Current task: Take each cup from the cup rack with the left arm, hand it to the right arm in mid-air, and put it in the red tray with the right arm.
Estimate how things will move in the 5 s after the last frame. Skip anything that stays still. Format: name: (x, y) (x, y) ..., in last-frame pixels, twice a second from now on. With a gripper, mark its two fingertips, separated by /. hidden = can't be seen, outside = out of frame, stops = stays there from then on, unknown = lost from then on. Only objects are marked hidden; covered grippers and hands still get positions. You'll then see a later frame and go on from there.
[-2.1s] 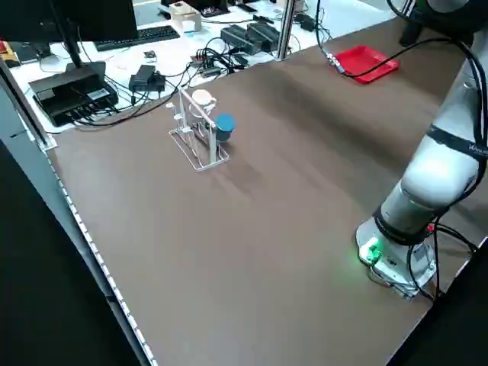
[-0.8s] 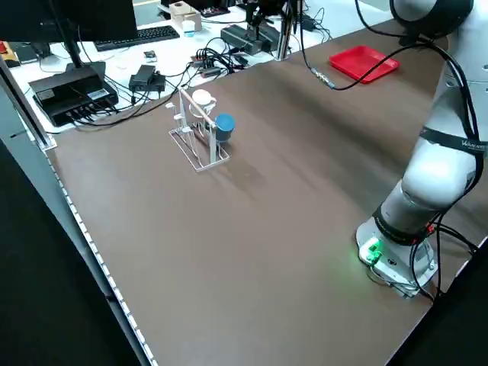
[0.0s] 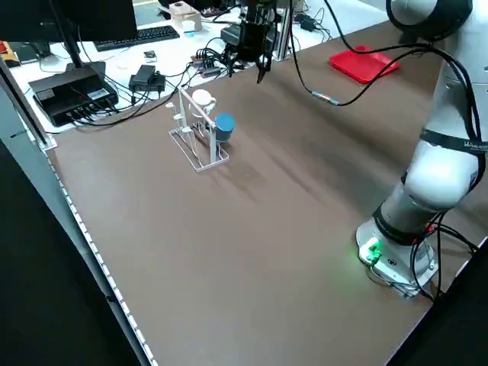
blue cup: (223, 127) (223, 127) (223, 127) (224, 127) (224, 128) (224, 124) (221, 113) (234, 96) (265, 72) (295, 48) (326, 34)
robot's left gripper: (257, 83)/(231, 77) (244, 111)/(219, 103) (242, 124)/(217, 114) (239, 129)/(215, 118) (239, 133)/(215, 123) (235, 135)/(216, 126) (232, 129)/(213, 121) (231, 104)/(212, 94) (252, 72)/(231, 64) (295, 55)/(275, 55) (333, 31)/(314, 38)

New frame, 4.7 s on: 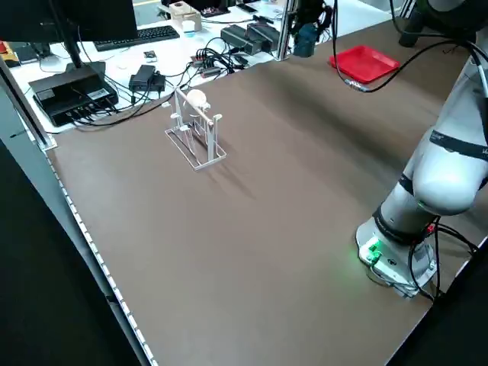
blue cup: (306, 40) (336, 31) (366, 21) hidden hidden hidden hidden hidden hidden hidden hidden
robot's left gripper: (308, 47)/(288, 49) (346, 27)/(328, 35) (375, 14)/(358, 26) (392, 2)/(377, 17) outside/(381, 12) outside/(386, 5) outside/(386, 3) outside/(388, 3) outside/(382, 3) outside/(362, 13) (345, 25)/(328, 38)
robot's right gripper: outside outside outside outside outside outside outside outside outside outside (388, 14)/(388, 13)

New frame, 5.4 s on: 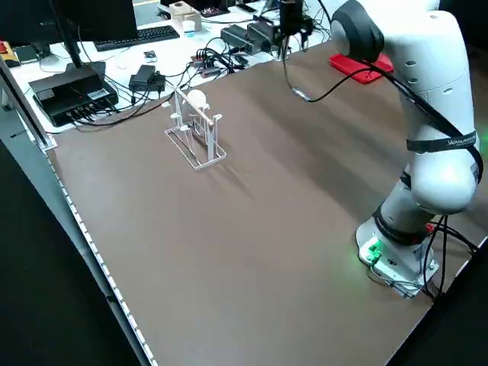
white cup: (196, 102) (196, 102) (196, 102) (196, 102) (196, 102) (196, 102) (196, 102) (197, 99) (197, 95) (198, 90) (216, 74)
robot's left gripper: (300, 48)/(278, 54) (256, 61)/(232, 56) (230, 81)/(206, 72) (208, 89)/(187, 76) (206, 96)/(186, 82) (208, 100)/(188, 87) (208, 106)/(188, 94) (206, 108)/(186, 95) (203, 107)/(187, 96) (203, 100)/(188, 88) (212, 71)/(196, 58)
robot's right gripper: (378, 30)/(378, 29) (377, 35)/(377, 35) (376, 36)/(377, 36) (372, 42)/(373, 42) (371, 46)/(373, 46) (374, 49)/(375, 50) (373, 49)/(383, 50) (376, 38)/(389, 38) (392, 13)/(404, 13) outside outside

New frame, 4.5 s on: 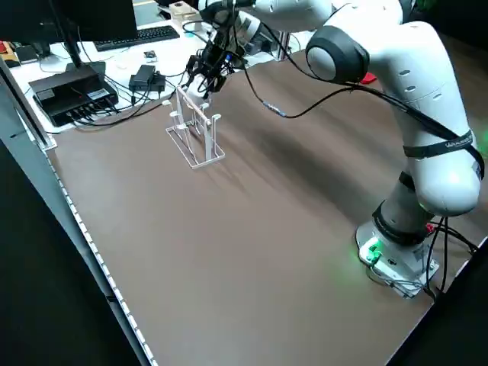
white cup: (198, 90) (217, 73) (236, 56) (252, 50) (270, 51) (287, 50) hidden hidden hidden hidden hidden
robot's left gripper: (203, 98)/(187, 87) (214, 69)/(198, 56) (240, 54)/(221, 43) (264, 51)/(244, 45) (279, 48)/(258, 48) (304, 43)/(285, 51) (341, 35)/(324, 48) (361, 30)/(347, 47) (366, 18)/(355, 37) (380, 10)/(372, 30) (388, 1)/(382, 22)
robot's right gripper: outside outside outside outside outside outside outside outside outside outside (389, 12)/outside

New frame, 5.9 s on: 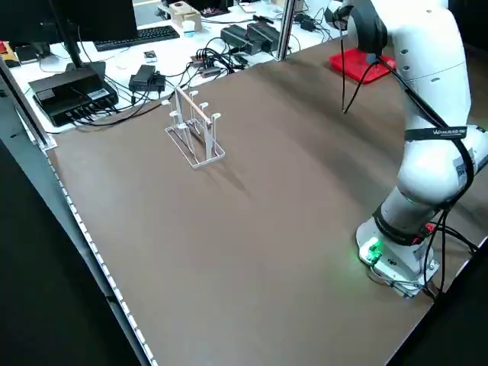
white cup: hidden hidden hidden hidden hidden hidden hidden hidden (363, 40) (362, 52) (361, 56)
robot's left gripper: outside/(383, 16) outside/(381, 15) outside/(381, 13) outside/(381, 11) outside/(380, 10) outside/(380, 11) outside/(368, 14) (329, 22)/(315, 40) (299, 12)/(280, 23) (293, 5)/(271, 14) outside/(274, 4)
robot's right gripper: (384, 10)/outside (380, 3)/outside (377, 8)/outside (381, 7)/outside (384, 8)/outside (382, 4)/(379, 1) (381, 7)/(379, 5) (369, 22)/(367, 21) (359, 36)/(357, 35) (356, 54)/(354, 53) (358, 53)/(357, 52)

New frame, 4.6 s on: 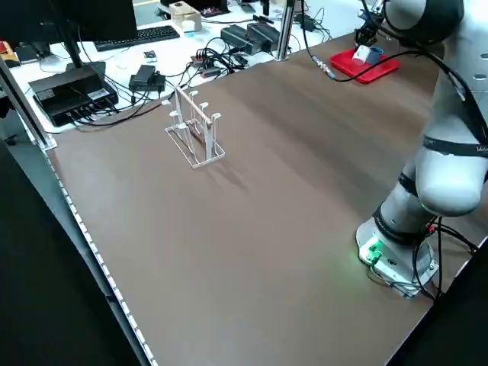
robot's left gripper: (289, 6)/(267, 14) outside/(276, 4) (297, 4)/(276, 9) (297, 8)/(275, 13) (296, 10)/(275, 15) (296, 10)/(275, 15) (296, 10)/(274, 15) (295, 10)/(274, 16) (295, 10)/(274, 15) (294, 5)/(273, 11) (292, 3)/(271, 9)
robot's right gripper: (356, 53)/(354, 53) (358, 53)/(356, 53) (359, 55)/(355, 54) (361, 54)/(352, 52) (373, 47)/(359, 45) (399, 21)/(389, 20) outside outside outside outside outside

